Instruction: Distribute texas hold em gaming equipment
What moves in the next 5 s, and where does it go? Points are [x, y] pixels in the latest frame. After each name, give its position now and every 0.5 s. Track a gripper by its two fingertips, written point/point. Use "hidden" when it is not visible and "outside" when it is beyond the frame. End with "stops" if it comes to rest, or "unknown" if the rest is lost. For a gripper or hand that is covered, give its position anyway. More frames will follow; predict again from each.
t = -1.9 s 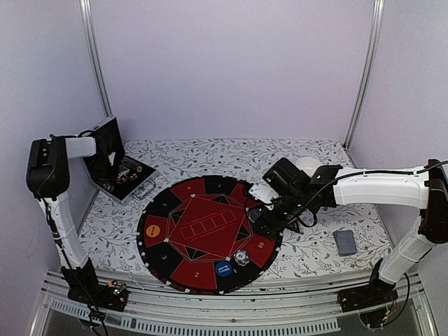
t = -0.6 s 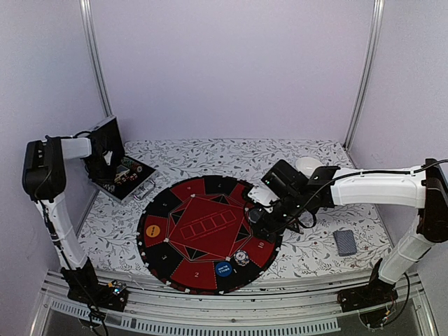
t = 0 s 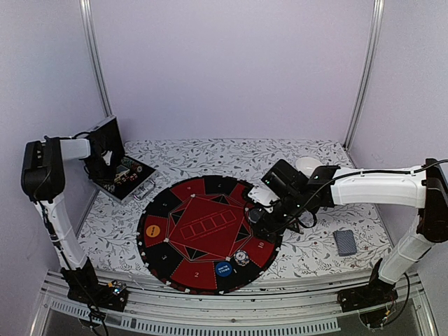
robot's left gripper: [106, 183]/[114, 183] [107, 186]/[114, 187] [105, 188]/[113, 188] [108, 187]/[112, 187] [110, 147]/[115, 147] [179, 151]/[183, 149] [189, 152]/[193, 150] [190, 151]/[193, 150] [190, 155]/[194, 154] [190, 159]/[194, 158] [192, 163]/[195, 162]
robot's right gripper: [256, 235]/[272, 212] [256, 236]/[272, 213] [255, 237]/[271, 214] [255, 238]/[271, 215] [252, 221]/[269, 198] [188, 165]/[210, 136] [182, 162]/[200, 137] [184, 158]/[194, 142] [183, 163]/[196, 144] [182, 167]/[196, 143] [184, 175]/[193, 147]

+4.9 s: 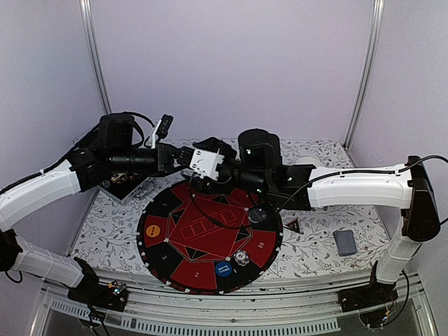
blue and white poker chip: hidden hidden hidden hidden hidden hidden [197, 203] [203, 221] [209, 240] [213, 252] hidden
robot's left gripper: [191, 163]/[195, 161] [191, 164]/[194, 162] [191, 165]/[194, 163] [191, 166]/[194, 165] [191, 168]/[194, 167] [189, 170]/[195, 167] [185, 170]/[194, 166] [169, 168]/[180, 163] [194, 215]/[210, 221] [210, 241]/[224, 252] [207, 248]/[216, 257]
robot's right gripper: [184, 175]/[194, 146] [186, 174]/[193, 147] [185, 171]/[190, 150] [186, 169]/[189, 155] [187, 171]/[190, 157] [188, 174]/[191, 159] [189, 179]/[192, 165] [198, 183]/[201, 169] [246, 184]/[252, 173] [263, 187]/[270, 177] [265, 188]/[272, 178]

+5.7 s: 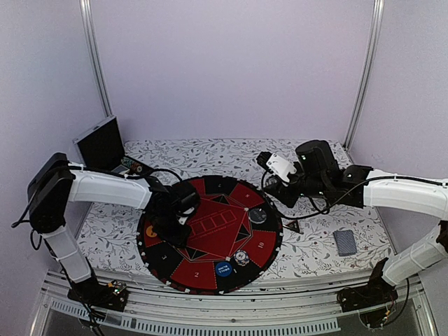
small stack of poker chips: [271, 182] [270, 179] [239, 193] hidden hidden hidden [220, 244] [220, 244] hidden hidden hidden
robot's left gripper: [175, 242]/[184, 246] [153, 245]/[163, 248] [156, 218]/[175, 222] [146, 201]/[165, 201] [139, 199]/[158, 198] [140, 198]/[159, 198] [192, 204]/[215, 217] [213, 230]/[226, 248] [216, 237]/[224, 253] [219, 243]/[223, 253] [217, 241]/[222, 251]
robot's right gripper: [266, 188]/[273, 178] [266, 187]/[273, 177] [246, 189]/[253, 179] [207, 239]/[213, 230] [216, 247]/[222, 239] [209, 253]/[226, 232] [241, 196]/[263, 181] [269, 207]/[291, 193] stops

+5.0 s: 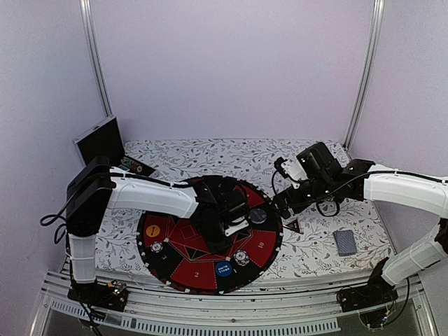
robot's left gripper: [216, 241]/[221, 251] [174, 229]/[183, 235] [149, 240]/[159, 244] [148, 246]/[158, 249] [151, 242]/[161, 246] [154, 233]/[170, 240] [197, 226]/[215, 241] [205, 235]/[220, 248] [208, 239]/[217, 247] [208, 239]/[216, 246] [188, 238]/[196, 244]

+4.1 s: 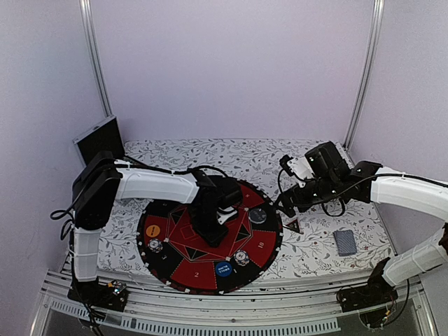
blue and white poker chip: hidden hidden hidden [160, 245] [200, 261] [236, 275] hidden hidden hidden hidden hidden
robot's left gripper: [208, 239]/[217, 247] [204, 240]/[212, 247] [171, 236]/[180, 241] [144, 245]/[153, 247] [173, 226]/[184, 231] [224, 253]/[233, 267] [230, 269]/[238, 284] [229, 271]/[237, 284] [233, 267]/[241, 281] [233, 269]/[239, 280] [234, 270]/[241, 284]
robot's right gripper: [275, 205]/[297, 191] [275, 205]/[296, 191] [275, 206]/[296, 191] [273, 208]/[294, 194] [273, 208]/[294, 194] [268, 219]/[282, 211] [260, 254]/[267, 253] [257, 254]/[263, 253] [264, 246]/[271, 245] stops

